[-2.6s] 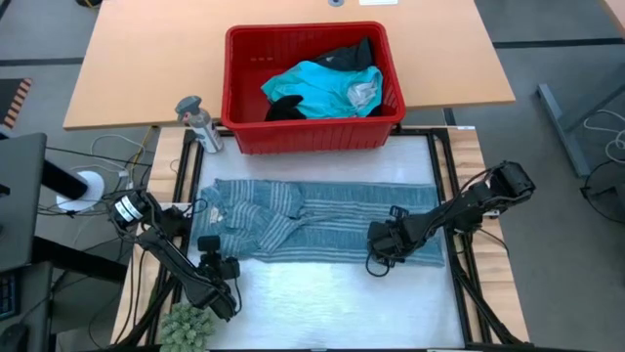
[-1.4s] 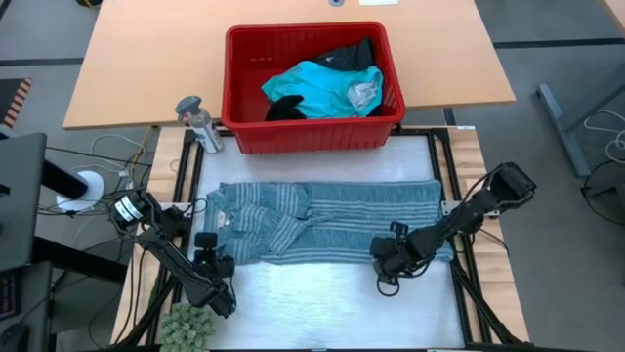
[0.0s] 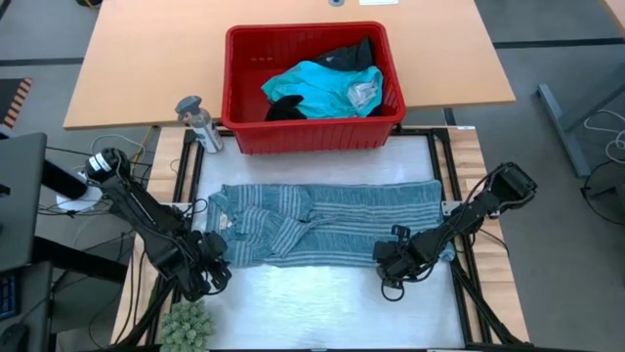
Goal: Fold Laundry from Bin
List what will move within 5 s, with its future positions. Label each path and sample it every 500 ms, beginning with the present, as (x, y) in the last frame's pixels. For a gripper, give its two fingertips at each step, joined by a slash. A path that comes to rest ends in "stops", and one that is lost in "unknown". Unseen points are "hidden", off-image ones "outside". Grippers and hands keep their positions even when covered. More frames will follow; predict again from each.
left gripper: (224, 252)/(228, 263) (221, 254)/(225, 262) (217, 257)/(220, 262) (215, 259)/(217, 262) (225, 256)/(228, 261) (244, 251)/(246, 257) (245, 249)/(247, 253) (242, 251)/(244, 255) (240, 256)/(242, 260) (240, 260)/(242, 264) (239, 262)/(241, 266)
right gripper: (379, 260)/(380, 264) (379, 260)/(380, 264) (379, 262)/(380, 266) (381, 266)/(382, 269) (382, 268)/(383, 272) (382, 268)/(383, 272) (373, 263)/(375, 268) (354, 254)/(356, 263) (341, 253)/(343, 264) (331, 255)/(333, 267) (312, 249)/(316, 264)

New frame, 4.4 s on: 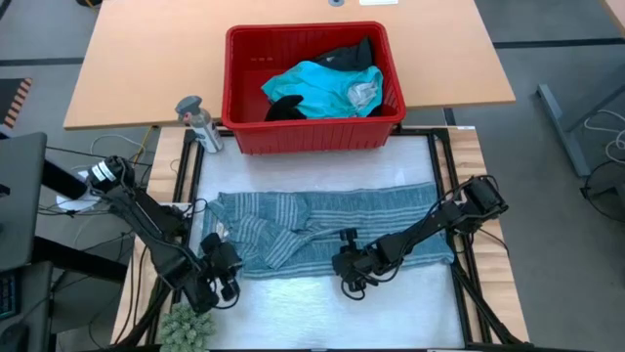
left gripper: (240, 259)/(242, 264) (239, 261)/(241, 266) (239, 263)/(241, 268) (238, 264)/(240, 269) (234, 241)/(236, 248) (233, 236)/(236, 241) (235, 236)/(238, 241) (236, 236)/(239, 242) (238, 236)/(241, 242) (242, 237)/(244, 243) (245, 237)/(247, 242)
right gripper: (335, 256)/(337, 268) (316, 250)/(319, 264) (298, 244)/(302, 261) (280, 248)/(287, 264) (298, 251)/(302, 267) (334, 254)/(336, 269) (344, 256)/(345, 271) (348, 258)/(348, 272) (351, 259)/(351, 273) (348, 259)/(348, 273) (321, 258)/(324, 271)

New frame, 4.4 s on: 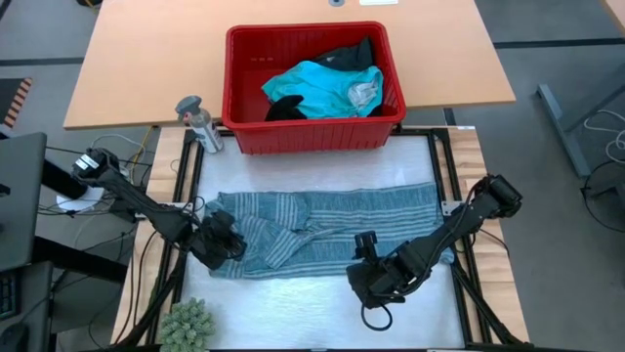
left gripper: (241, 237)/(244, 243) (244, 237)/(247, 242) (247, 237)/(249, 240) (249, 237)/(251, 240) (250, 237)/(252, 240) (251, 237)/(253, 240) (250, 238)/(252, 241) (247, 247)/(249, 250) (246, 251)/(248, 254) (244, 254)/(246, 257) (242, 256)/(244, 259)
right gripper: (352, 259)/(352, 273) (324, 258)/(327, 272) (297, 257)/(302, 270) (284, 255)/(290, 268) (280, 253)/(285, 266) (282, 253)/(286, 263) (285, 249)/(288, 255) (290, 246)/(292, 250) (292, 244)/(294, 248) (293, 242)/(294, 246) (293, 239)/(295, 243)

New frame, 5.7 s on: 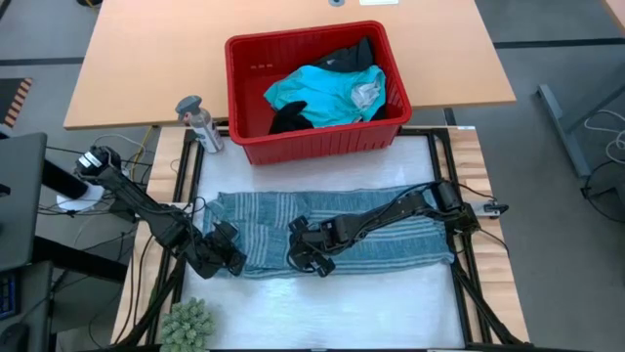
left gripper: (243, 255)/(245, 258) (245, 258)/(247, 261) (244, 257)/(246, 260) (243, 255)/(245, 258) (247, 252)/(248, 255) (252, 246)/(255, 250) (255, 237)/(259, 245) (251, 236)/(255, 246) (246, 236)/(250, 245) (245, 243)/(249, 252) (248, 258)/(251, 265)

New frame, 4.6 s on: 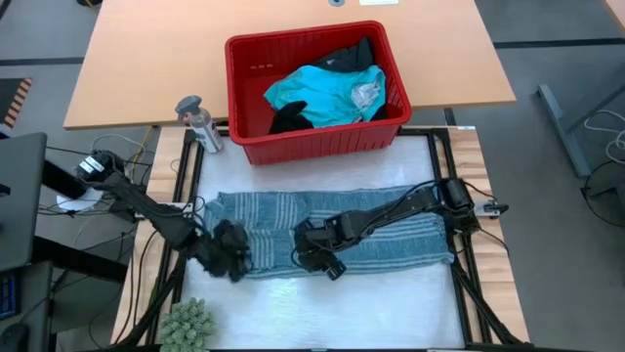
left gripper: (245, 245)/(249, 254) (249, 262)/(251, 267) (251, 264)/(253, 269) (254, 260)/(256, 265) (258, 243)/(260, 247) (256, 234)/(258, 238) (252, 231)/(254, 235) (250, 232)/(252, 236) (248, 233)/(251, 236) (247, 230)/(250, 235) (260, 234)/(262, 240)

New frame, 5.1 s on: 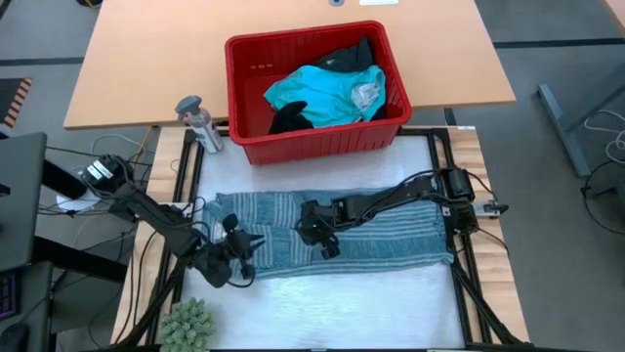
left gripper: (264, 236)/(266, 242) (260, 228)/(262, 233) (259, 227)/(262, 232) (259, 229)/(262, 234) (247, 234)/(250, 239) (233, 240)/(236, 245) (219, 245)/(222, 250) stops
right gripper: (298, 225)/(300, 230) (299, 223)/(301, 227) (299, 221)/(301, 224) (314, 222)/(317, 229) (316, 223)/(319, 233) (312, 224)/(316, 235) (308, 225)/(313, 237) (306, 232)/(310, 244) (302, 235)/(306, 246) stops

